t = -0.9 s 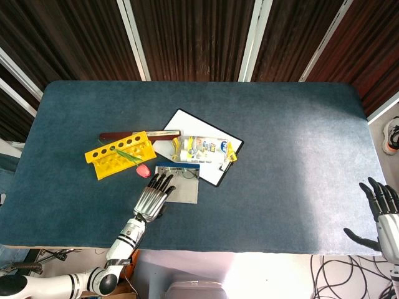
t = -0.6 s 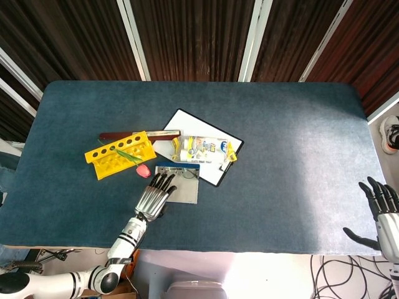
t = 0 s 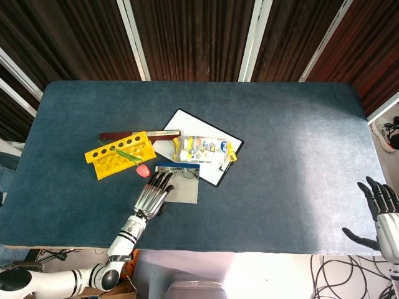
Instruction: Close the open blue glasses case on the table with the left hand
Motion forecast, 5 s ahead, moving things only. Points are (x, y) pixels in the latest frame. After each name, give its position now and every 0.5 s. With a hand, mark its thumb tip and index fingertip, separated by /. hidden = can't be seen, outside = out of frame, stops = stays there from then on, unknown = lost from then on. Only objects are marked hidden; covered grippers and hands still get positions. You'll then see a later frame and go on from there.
blue glasses case: (177, 183) (178, 180) (180, 175) (185, 168) (186, 165) (188, 171) (181, 184) (180, 184) (181, 178) stops
thin-framed glasses: (180, 173) (181, 171) (184, 166) (187, 163) (187, 163) (190, 169) (183, 184) hidden hidden hidden hidden
pink artificial tulip: (130, 159) (130, 159) (130, 159) (132, 155) (133, 152) (133, 152) (127, 154) (129, 155) (131, 152) stops
left robot hand: (165, 204)/(174, 186) (166, 199)/(174, 183) (168, 193)/(173, 179) (170, 184)/(173, 171) (173, 176)/(174, 163) (176, 181)/(177, 168) (166, 189)/(167, 178) (168, 184)/(168, 172) (171, 177)/(171, 161) (173, 173)/(173, 148) (174, 176)/(175, 149)
right robot hand: (342, 229)/(358, 183) (344, 229)/(360, 183) (344, 229)/(360, 183) (345, 228)/(362, 182) (347, 228)/(364, 181) (346, 229)/(363, 182) (340, 228)/(355, 182) (343, 227)/(359, 181) (347, 228)/(365, 181) (351, 229)/(371, 182) (349, 230)/(368, 183)

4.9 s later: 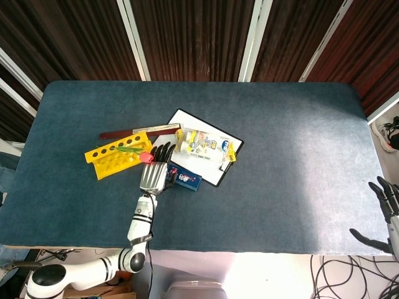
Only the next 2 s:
left robot hand: (176, 173)/(175, 145) (168, 191)/(176, 164) (174, 189)/(185, 164) (181, 186)/(190, 168) (181, 186)/(190, 160)

